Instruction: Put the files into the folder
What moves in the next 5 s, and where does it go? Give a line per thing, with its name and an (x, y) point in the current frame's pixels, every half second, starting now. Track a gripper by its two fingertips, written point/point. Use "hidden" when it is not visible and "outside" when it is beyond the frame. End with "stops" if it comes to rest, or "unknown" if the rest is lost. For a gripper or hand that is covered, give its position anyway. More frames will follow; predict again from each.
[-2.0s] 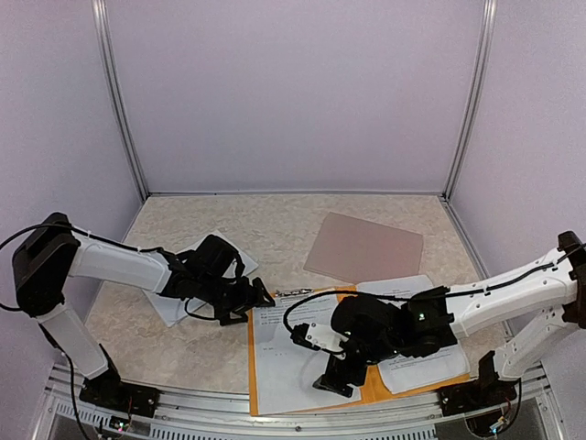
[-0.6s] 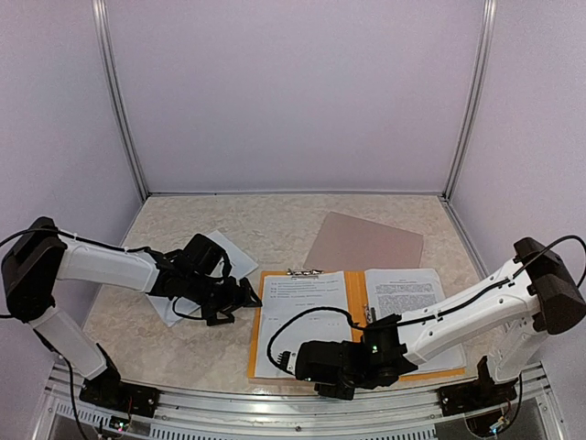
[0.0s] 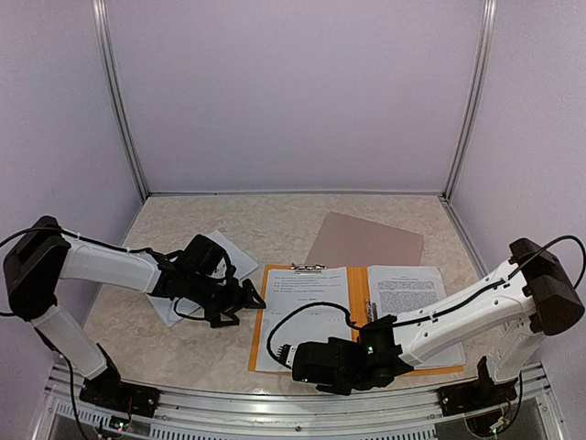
orange folder with papers: (358, 317) (358, 317) (360, 313) (363, 307) (363, 305) (363, 305) (357, 302) (321, 291) (309, 284) (307, 281) (319, 284)
left gripper: (266, 307)/(239, 323) (268, 307)/(243, 323) (270, 307)/(244, 323) (274, 306)/(249, 322) (281, 305)/(257, 322) (282, 311)/(261, 321) (275, 307)/(262, 310) (249, 286)/(238, 289) (265, 256)/(251, 261) (296, 234)/(276, 242) (336, 238)/(306, 248)
right gripper: (318, 381)/(347, 385) (312, 385)/(342, 388) (307, 375)/(330, 378) (305, 365)/(327, 368) (306, 364)/(328, 367) (306, 364)/(328, 367) (306, 362)/(328, 366) (307, 352)/(332, 359) (331, 297)/(347, 315) (356, 256)/(365, 282) (371, 253)/(379, 277)

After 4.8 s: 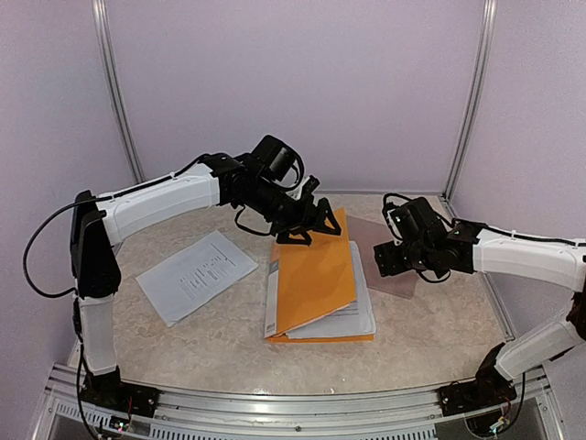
orange folder with papers: (319, 283) (319, 285) (320, 287) (317, 285) (297, 266) (276, 247) (270, 238) (268, 233) stops
left gripper: (341, 232)/(310, 242) (325, 250)/(295, 262) (310, 269)/(279, 282) (294, 280)/(263, 295) (276, 257)/(248, 274) (259, 234)/(233, 253) (245, 224)/(220, 244) (232, 219)/(209, 239) (235, 226)/(213, 241) (243, 236)/(221, 246) (246, 238)/(224, 247)
right gripper: (375, 248)/(382, 274) (363, 264)/(373, 285) (352, 280)/(364, 295) (339, 288)/(352, 300) (316, 265)/(330, 276) (294, 241)/(308, 251) (314, 230)/(324, 240) (347, 222)/(354, 234) (382, 231)/(388, 241) (413, 244)/(419, 251) (410, 243)/(418, 251)

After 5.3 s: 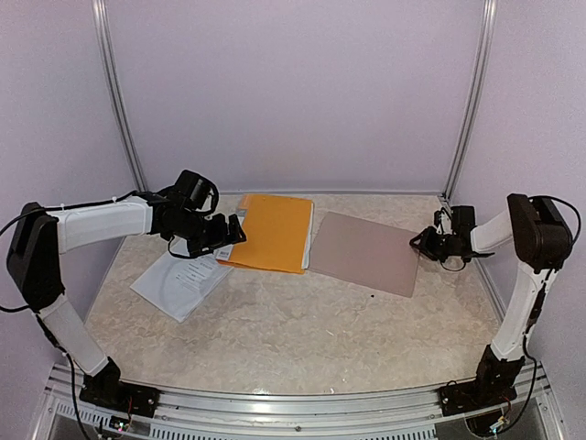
pink folder: (365, 252) (363, 252) (386, 226) (372, 222) (366, 229) (364, 235) (339, 258) (313, 280) (306, 286) stops
left gripper: (246, 239)/(224, 247) (245, 239)/(224, 247) (244, 241)/(223, 248) (240, 241)/(218, 248) (235, 238)/(211, 247) (230, 234)/(202, 247) (225, 234)/(196, 247) (219, 233)/(189, 247) (226, 237)/(197, 251) (270, 282)/(248, 291) (296, 337)/(269, 345)
right gripper: (409, 242)/(418, 250) (409, 243)/(416, 249) (432, 202)/(436, 208) (397, 193)/(402, 209) (347, 226)/(358, 241) (318, 259)/(331, 267) (296, 288)/(315, 293) (273, 317)/(299, 319) (269, 324)/(296, 335) (337, 256)/(351, 273) (348, 271)/(364, 283)

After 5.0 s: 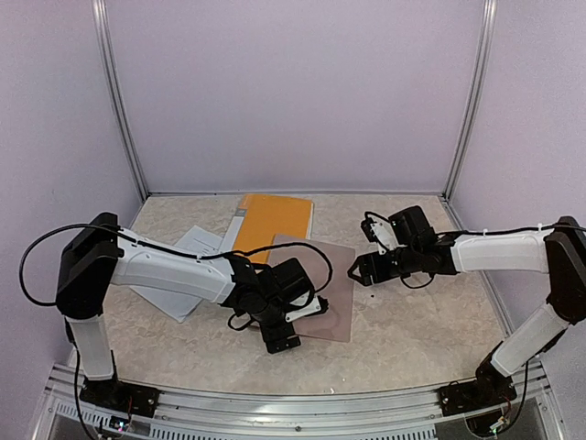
pink folder: (306, 286) (306, 285) (308, 278) (312, 270) (312, 270) (312, 270) (314, 269) (317, 265) (318, 262) (315, 259) (306, 247)
left gripper: (299, 343)/(271, 350) (291, 333)/(263, 338) (288, 330)/(261, 332) (291, 326)/(265, 327) (283, 326)/(257, 328) (278, 317)/(253, 319) (283, 315)/(260, 317) (289, 312)/(269, 314) (291, 307)/(275, 307) (283, 287)/(270, 289) (267, 255)/(257, 262)
right gripper: (348, 273)/(365, 285) (344, 275)/(363, 287) (342, 278)/(363, 290) (342, 277)/(363, 288) (347, 270)/(368, 280) (348, 268)/(369, 279) (347, 270)/(369, 281) (348, 270)/(369, 281) (352, 260)/(373, 271) (363, 227)/(385, 242) (371, 211)/(396, 229)

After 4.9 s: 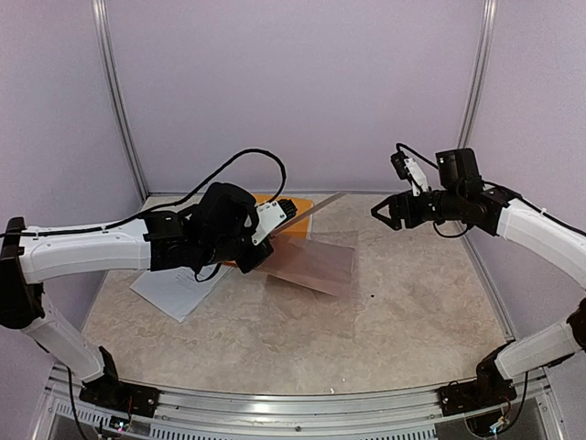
pink folder: (307, 247) (301, 249) (300, 254) (300, 258) (300, 258) (296, 257) (282, 240) (284, 226) (292, 254) (298, 290) (303, 297)
left gripper: (268, 256)/(258, 262) (255, 249)/(245, 257) (255, 237)/(240, 250) (257, 236)/(240, 251) (257, 236)/(240, 251) (253, 234)/(235, 248) (249, 222)/(228, 244) (238, 198)/(223, 222) (231, 199)/(220, 222) (231, 219)/(221, 239) (234, 245)/(223, 264)
right gripper: (371, 212)/(396, 229) (369, 209)/(399, 228) (356, 202)/(390, 221) (343, 209)/(377, 223) (332, 196)/(365, 206) (330, 201)/(354, 206) (336, 186)/(347, 191) (341, 196)/(346, 202) (350, 227)/(353, 233) (372, 265)/(375, 269) (384, 278)/(388, 283)

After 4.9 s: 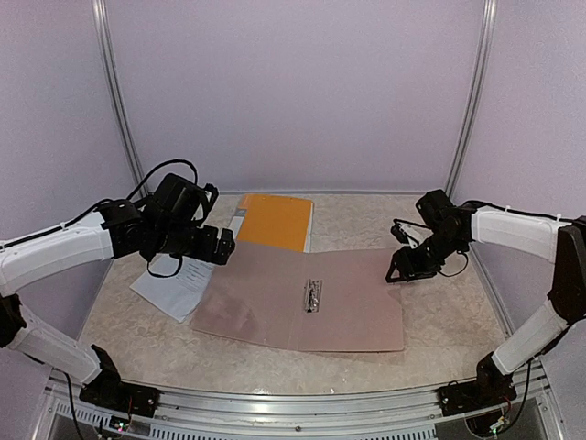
pink folder: (302, 297) (307, 301) (312, 305) (316, 308) (321, 312) stops
white printed sheets: (186, 272) (186, 272) (186, 272) (186, 272) (186, 272) (186, 272) (186, 272) (185, 271) (183, 269) (181, 264) (180, 261)
left gripper: (234, 244)/(224, 263) (230, 251)/(216, 267) (225, 257)/(207, 272) (221, 264)/(198, 276) (216, 271)/(190, 280) (211, 281)/(183, 287) (206, 298)/(181, 297) (197, 307)/(179, 303) (186, 307)/(178, 304) (176, 301)/(170, 298) (176, 296)/(171, 294)
right gripper: (385, 278)/(389, 282) (371, 283)/(377, 287) (356, 288)/(365, 293) (342, 293)/(353, 298) (327, 298)/(341, 303) (316, 303)/(332, 307) (311, 306)/(327, 310) (308, 309)/(324, 312) (306, 310)/(321, 313) (303, 314)/(317, 317) (298, 311)/(312, 315)

